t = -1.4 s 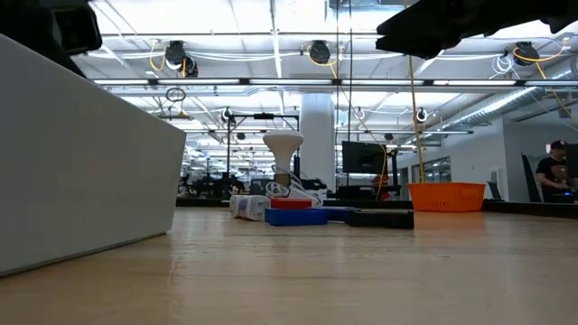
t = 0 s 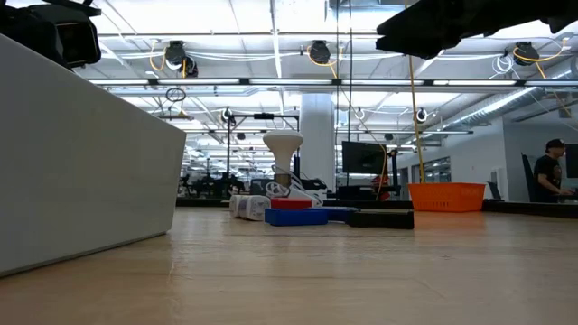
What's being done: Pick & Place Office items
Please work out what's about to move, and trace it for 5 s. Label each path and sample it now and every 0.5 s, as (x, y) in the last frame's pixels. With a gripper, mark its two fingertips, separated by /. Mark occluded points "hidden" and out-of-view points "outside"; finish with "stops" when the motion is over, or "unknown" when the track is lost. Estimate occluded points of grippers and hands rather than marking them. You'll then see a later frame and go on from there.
robot's left gripper: (107, 127)/(103, 106) (109, 127)/(104, 106) (115, 132)/(105, 92) (144, 29)/outside outside outside outside outside outside (177, 5)/outside (182, 31)/(179, 11)
robot's right gripper: (380, 33)/(380, 46) (380, 33)/(380, 46) (380, 33)/(380, 46) (380, 33)/(380, 46) (380, 32)/(380, 47) (360, 41)/(357, 55) (345, 56)/(341, 72) (329, 82)/(331, 99) (311, 125)/(315, 133) (317, 147)/(321, 151) (356, 160)/(353, 163)

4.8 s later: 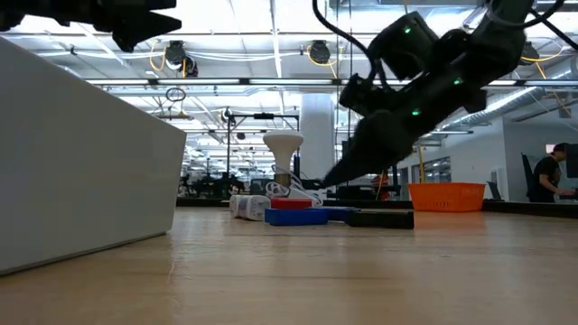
black whiteboard eraser: (380, 219) (380, 219) (380, 219) (380, 220) (380, 218) (379, 176) (378, 133) (380, 107) (381, 80) (391, 88) (405, 118)
robot's left gripper: (181, 23)/(177, 2) (183, 32)/(181, 13) (183, 33)/(181, 11) (183, 33)/(181, 11) (183, 33)/(181, 12) (183, 33)/(181, 12) (179, 40)/(173, 15) (159, 68)/(150, 46) (150, 80)/(133, 58) (148, 84)/(130, 64) (147, 97)/(127, 78)
robot's right gripper: (332, 166)/(334, 168) (389, 170)/(381, 170) (397, 201)/(392, 199) (396, 201)/(393, 200) (396, 201)/(393, 200) (395, 164)/(392, 166) (385, 98)/(381, 106) (388, 92)/(385, 99) (391, 74)/(388, 81) (392, 85)/(394, 89) (402, 112)/(410, 114)

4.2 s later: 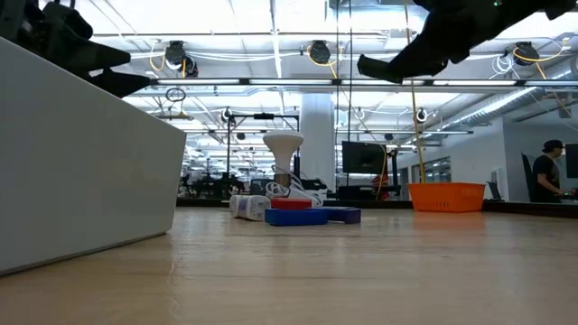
black whiteboard eraser: (382, 70) (396, 100) (411, 130) (431, 155) (444, 173) hidden hidden hidden hidden hidden hidden
robot's left gripper: (149, 80)/(131, 59) (148, 84)/(130, 64) (145, 103)/(126, 85) stops
robot's right gripper: (391, 67)/(389, 74) (396, 99)/(400, 102) (411, 123)/(420, 124) (433, 145)/(444, 145) (447, 163)/(458, 163) (451, 168)/(462, 168) (447, 166)/(461, 165) (427, 155)/(441, 158) (402, 137)/(412, 143) (391, 123)/(397, 131) (396, 109)/(396, 121)

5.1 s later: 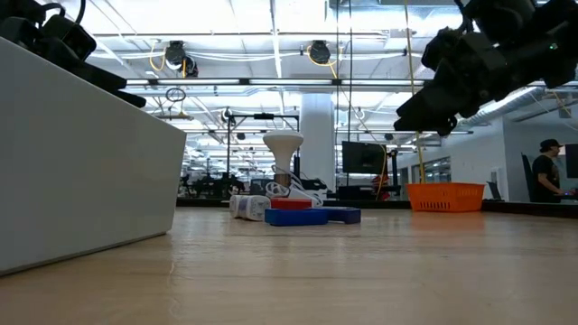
robot's right gripper: (398, 106)/(397, 118) (414, 91)/(407, 108) (430, 81)/(417, 100) (404, 75)/(396, 91) (368, 124)/(366, 135) (350, 170)/(354, 173) (350, 196)/(354, 195) stops

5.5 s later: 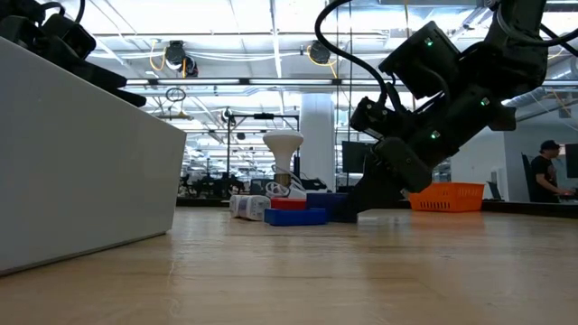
dark blue whiteboard eraser: (331, 208) (331, 205) (333, 175) (350, 142) (376, 129) (402, 134) (421, 132) (419, 137) (416, 139) (418, 138) (424, 135)
robot's right gripper: (349, 195)/(350, 195) (349, 196)/(350, 196) (345, 168)/(346, 170) (362, 133)/(362, 135) (384, 123)/(384, 125) (409, 124)/(407, 126) (429, 120)/(428, 123) (426, 128)/(426, 130) (422, 131)/(423, 133) (424, 129)/(427, 130) (427, 128)/(431, 129)

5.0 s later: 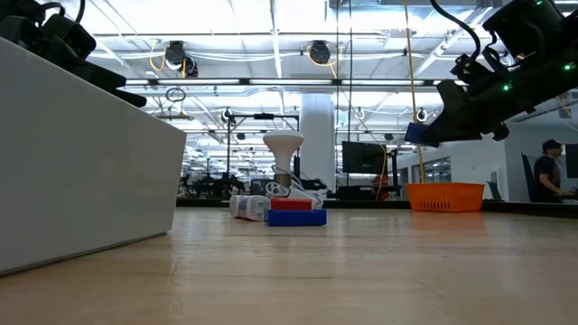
dark blue whiteboard eraser: (424, 135) (434, 149) (444, 162) (450, 164) (447, 149) (444, 158) (441, 175) (441, 182) hidden hidden hidden
robot's right gripper: (427, 128)/(431, 129) (434, 134)/(439, 135) (453, 154)/(458, 155) (448, 153)/(453, 154) (444, 128)/(449, 128) (448, 147)/(452, 147) (446, 165)/(450, 165) (447, 172)/(452, 172) (447, 173)/(452, 172) (445, 173)/(453, 172) (417, 163)/(424, 165)

